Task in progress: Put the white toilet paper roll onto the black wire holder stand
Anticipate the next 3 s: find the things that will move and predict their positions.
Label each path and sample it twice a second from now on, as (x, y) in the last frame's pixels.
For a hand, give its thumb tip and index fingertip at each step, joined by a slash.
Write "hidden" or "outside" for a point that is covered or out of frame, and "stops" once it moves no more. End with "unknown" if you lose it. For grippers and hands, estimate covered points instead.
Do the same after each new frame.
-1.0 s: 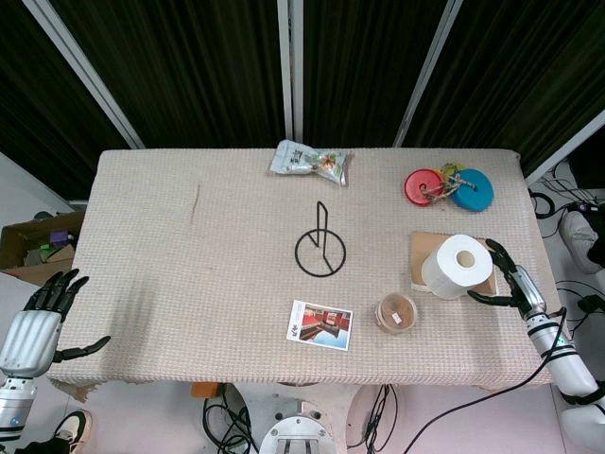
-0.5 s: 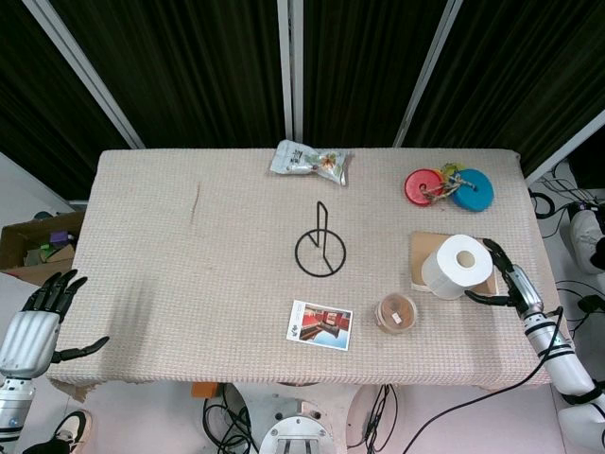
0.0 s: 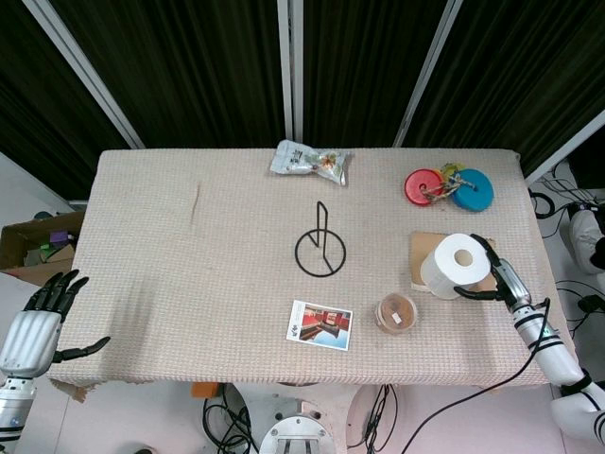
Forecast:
white toilet paper roll: (456, 266) (454, 267) (454, 231) (418, 199) (354, 192) (325, 198) (324, 210)
right robot hand: (455, 288)/(471, 236) (453, 286)/(470, 238) (456, 261)/(480, 200) (422, 238)/(446, 159) (357, 227)/(368, 151) (327, 230)/(334, 158) (325, 238)/(334, 173)

